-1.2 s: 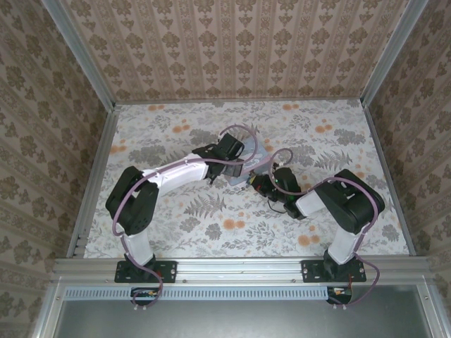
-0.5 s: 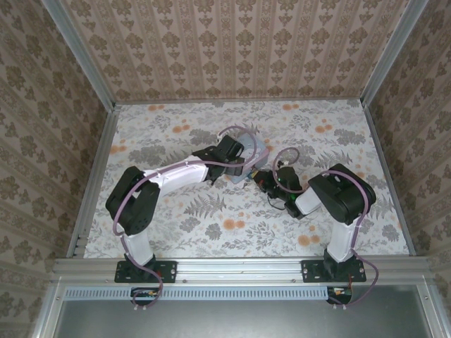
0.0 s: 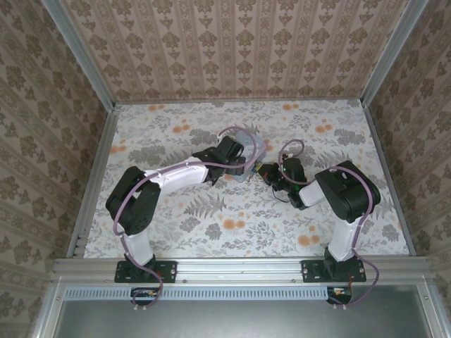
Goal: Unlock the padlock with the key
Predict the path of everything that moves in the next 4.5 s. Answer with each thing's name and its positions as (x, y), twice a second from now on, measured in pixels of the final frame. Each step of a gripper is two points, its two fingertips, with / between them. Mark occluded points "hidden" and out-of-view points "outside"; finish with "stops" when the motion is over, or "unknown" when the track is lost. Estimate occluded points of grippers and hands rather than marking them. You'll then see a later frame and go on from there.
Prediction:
small blue padlock: (256, 168) (262, 168) (267, 172) (278, 188) (287, 202) stops
small metal key: (251, 175) (257, 175) (262, 177) (272, 193) (280, 207) stops
robot's left gripper: (213, 159)/(237, 163) (215, 159)/(238, 164) (215, 159)/(238, 164) (211, 161)/(235, 164) (198, 154)/(223, 155) (160, 145)/(188, 142) (121, 148)/(149, 145) (131, 169)/(156, 167) (136, 159)/(160, 159) (137, 159)/(161, 159)
robot's right gripper: (259, 168)/(259, 169) (265, 169)/(265, 170) (267, 175)/(268, 175) (273, 193)/(273, 193) (282, 197)/(292, 206) (290, 162)/(309, 175) (300, 149)/(326, 154) (307, 158)/(333, 161) (306, 161)/(330, 163) (302, 155)/(326, 156)

